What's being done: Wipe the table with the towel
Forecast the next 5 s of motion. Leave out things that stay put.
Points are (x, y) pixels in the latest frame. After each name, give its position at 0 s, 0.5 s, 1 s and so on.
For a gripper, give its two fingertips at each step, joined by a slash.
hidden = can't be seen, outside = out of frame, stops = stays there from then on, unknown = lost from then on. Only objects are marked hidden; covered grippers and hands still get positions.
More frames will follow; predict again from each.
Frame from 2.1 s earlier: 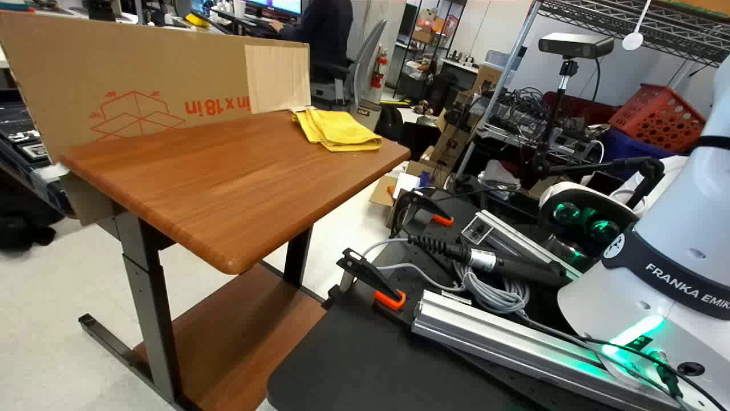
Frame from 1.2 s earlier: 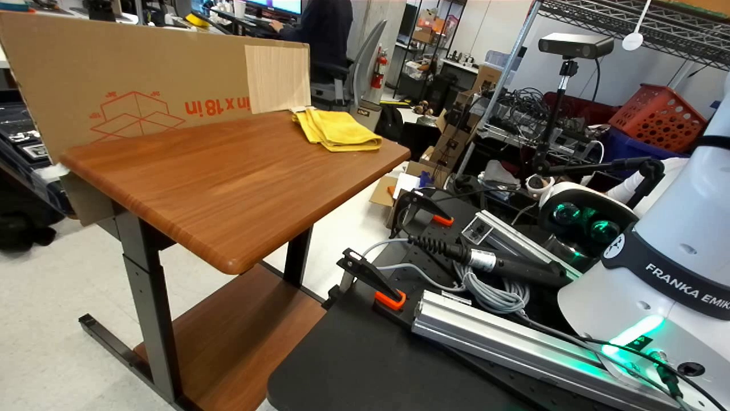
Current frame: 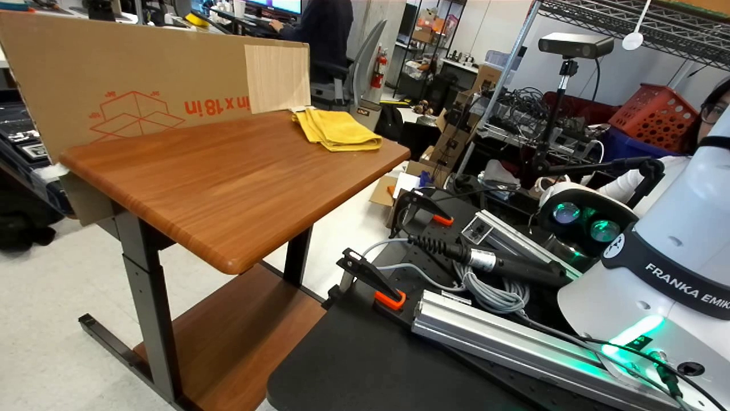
gripper: outside (404, 47)/(368, 25) (375, 79)/(346, 62) (361, 107)/(335, 97) (343, 94)/(313, 84) (346, 96)/(317, 84) (354, 113)/(324, 104) (358, 144)/(332, 136) (352, 136)/(332, 121) (354, 136)/(334, 121) (367, 140)/(342, 129)

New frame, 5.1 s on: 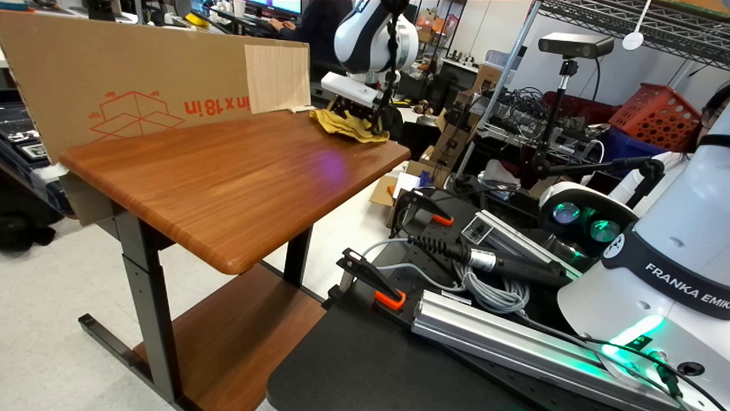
yellow towel: (348, 126) (352, 139) (327, 150) (291, 137) (269, 129) (248, 148) (259, 161) (260, 162) (249, 183) (217, 192) (167, 175)
gripper: (368, 141)/(342, 130) (373, 150)/(342, 142) (350, 162)/(315, 154) (312, 153)/(279, 136) (295, 147)/(263, 129) (281, 162)/(239, 146) (292, 170)/(248, 156) (298, 169)/(255, 156) (284, 190)/(232, 188) (276, 201)/(220, 202) (222, 187)/(163, 171)

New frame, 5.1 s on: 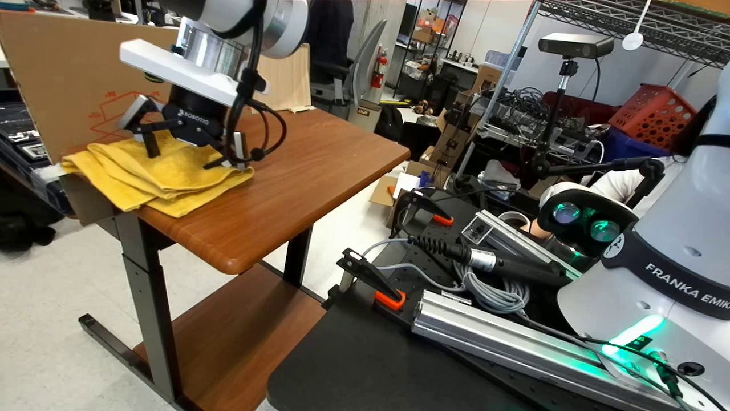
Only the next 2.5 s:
yellow towel: (160, 172) (147, 146) (238, 126) (307, 123) (330, 133) (335, 136)
gripper: (211, 185)/(153, 167) (189, 162)/(140, 137) (278, 137)/(250, 117) (327, 136)/(304, 120) (365, 136)/(333, 126) unknown

